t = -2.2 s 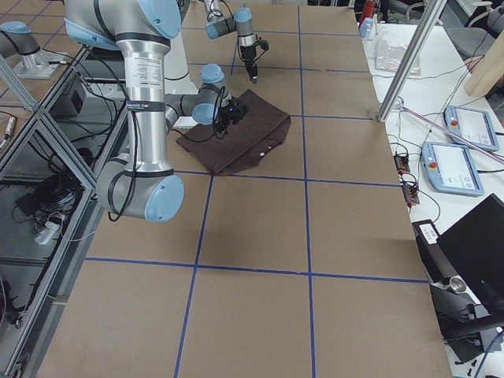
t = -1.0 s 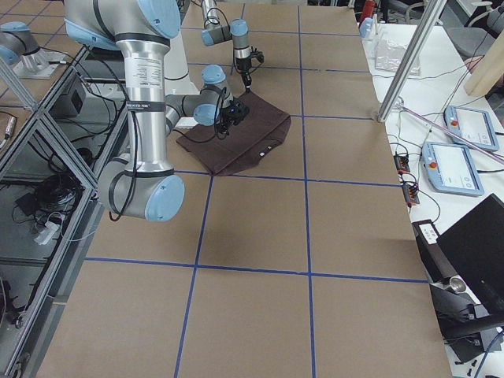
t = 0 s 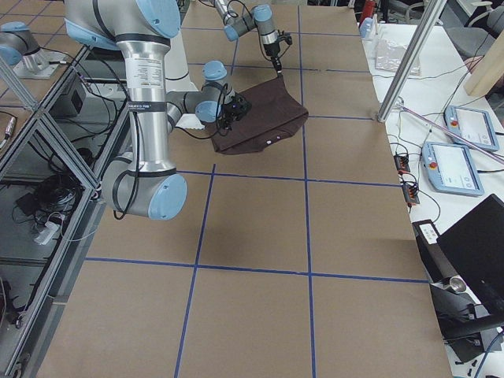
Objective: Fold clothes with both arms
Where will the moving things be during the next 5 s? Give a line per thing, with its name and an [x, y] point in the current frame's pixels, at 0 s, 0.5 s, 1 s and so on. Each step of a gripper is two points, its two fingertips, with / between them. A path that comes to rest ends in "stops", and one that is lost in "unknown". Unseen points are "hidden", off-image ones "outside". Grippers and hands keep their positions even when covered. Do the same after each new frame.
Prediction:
dark brown shirt: [258, 118] [274, 115] [288, 112] stops
robot's left gripper: [281, 77]/[281, 77] [323, 78]/[323, 78] [326, 79]/[329, 81] [315, 68]/[318, 69] [313, 67]/[317, 68] stops
robot's right gripper: [244, 115]/[231, 129] [247, 113]/[234, 127] [252, 105]/[239, 119] [253, 107]/[245, 121] [243, 111]/[242, 124] [240, 119]/[241, 131] [243, 127]/[246, 139] [245, 127]/[248, 140] [251, 113]/[245, 126] [252, 116]/[243, 126] [251, 119]/[242, 128]

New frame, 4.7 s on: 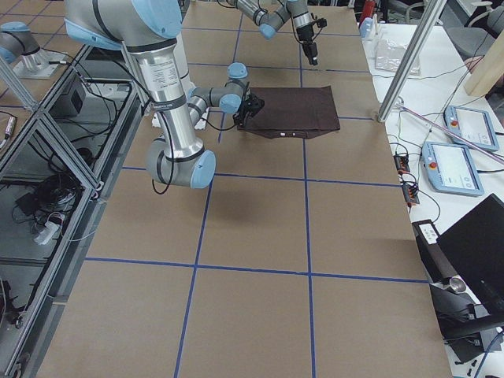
dark brown shirt: [288, 112] [288, 112] [288, 112] [288, 112] [288, 112] [288, 112] [286, 112] [280, 115] [275, 117] stops
robot's left gripper: [312, 65]/[315, 66] [311, 64]/[314, 65] [310, 64]/[313, 65] [310, 64]/[314, 65] [310, 64]/[314, 65] [309, 63]/[312, 64] [305, 63]/[309, 63] [272, 71]/[275, 70] [237, 85]/[240, 86] [223, 90]/[226, 92] [221, 91]/[224, 94]
robot's right gripper: [251, 118]/[243, 126] [250, 119]/[241, 128] [246, 121]/[238, 129] [245, 123]/[239, 128] [245, 121]/[240, 126] [244, 121]/[244, 122] [243, 121]/[243, 122] [231, 124]/[231, 125] [228, 124]/[227, 124] stops

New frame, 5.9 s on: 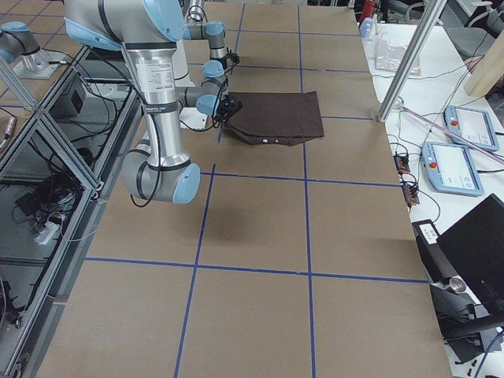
dark brown shirt: [273, 117] [272, 118] [272, 118] [276, 118] [280, 118] [285, 119] [289, 120] stops
robot's left gripper: [222, 93]/[225, 95] [224, 94]/[224, 95] [225, 91]/[225, 91] [233, 79]/[233, 80] [258, 73]/[258, 73] [275, 74]/[275, 74] [293, 81]/[293, 81] [315, 77]/[318, 78] [314, 70]/[316, 72] [314, 40]/[313, 43] [312, 5]/[310, 8]
robot's right gripper: [227, 122]/[226, 123] [227, 122]/[226, 122] [225, 120]/[224, 120] [229, 111]/[228, 111] [251, 110]/[251, 110] [271, 110]/[271, 111] [291, 116]/[291, 116] [325, 120]/[318, 126] [337, 122]/[325, 135] [343, 160]/[336, 178] [343, 211]/[343, 236]

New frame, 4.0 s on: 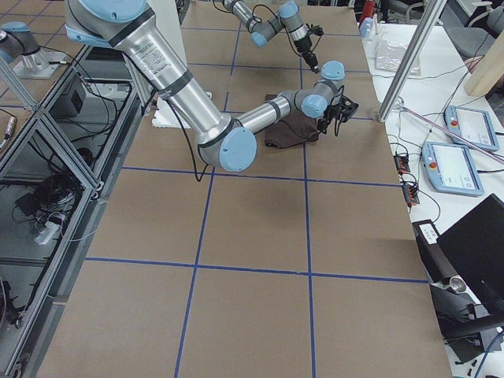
robot's left gripper: [314, 71]/[317, 73] [314, 43]/[313, 46] [312, 7]/[310, 10] outside outside stops
robot's right gripper: [336, 121]/[324, 134] [342, 157]/[335, 174] [344, 208]/[344, 232] [321, 238]/[325, 267] [315, 235]/[318, 264] [312, 226]/[315, 254] [311, 225]/[315, 253] [311, 224]/[314, 252] [311, 219]/[315, 247] [312, 215]/[317, 242] [313, 214]/[318, 241]

